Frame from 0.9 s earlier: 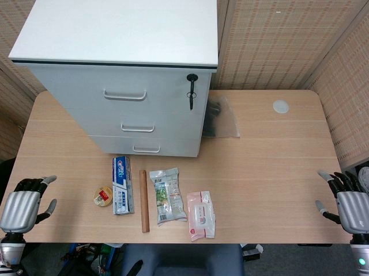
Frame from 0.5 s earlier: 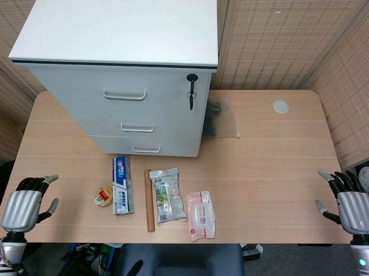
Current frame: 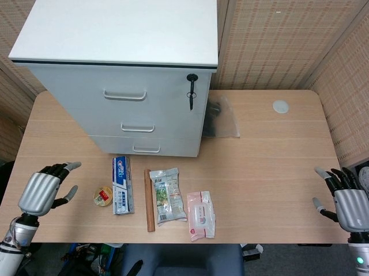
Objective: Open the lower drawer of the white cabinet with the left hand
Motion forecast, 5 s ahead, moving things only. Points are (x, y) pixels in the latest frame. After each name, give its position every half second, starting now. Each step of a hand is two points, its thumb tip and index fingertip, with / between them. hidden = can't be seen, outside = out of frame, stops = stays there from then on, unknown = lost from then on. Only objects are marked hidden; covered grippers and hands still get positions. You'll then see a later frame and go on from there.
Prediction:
white lower cabinet drawer: (146, 145) (146, 145) (146, 145) (146, 145) (146, 146) (145, 149) (144, 152) (144, 156) (143, 161) (143, 165) (142, 167)
left robot hand: (77, 186)/(80, 164) (112, 181)/(122, 162) (133, 170)/(148, 155) (136, 164)/(149, 149) (131, 163)/(143, 149) (129, 168)/(141, 154) (129, 173)/(141, 161) (129, 180)/(142, 169) (130, 188)/(143, 177) (130, 196)/(142, 186) (125, 200)/(136, 189)
right robot hand: (314, 198)/(315, 168) (317, 194)/(319, 164) (319, 194)/(321, 163) (322, 194)/(325, 164) (321, 193)/(324, 163) (320, 193)/(323, 163) (321, 193)/(324, 163) (322, 194)/(325, 163) (323, 194)/(326, 164) stops

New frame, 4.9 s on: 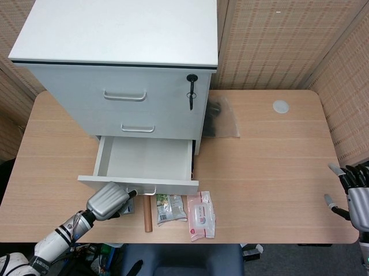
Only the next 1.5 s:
left robot hand: (130, 201)/(142, 191) (105, 200)/(111, 183) (79, 199)/(79, 175) (53, 198)/(47, 167)
right robot hand: (325, 195)/(329, 164) (321, 197)/(324, 165) (316, 200)/(318, 166) (312, 202)/(313, 167)

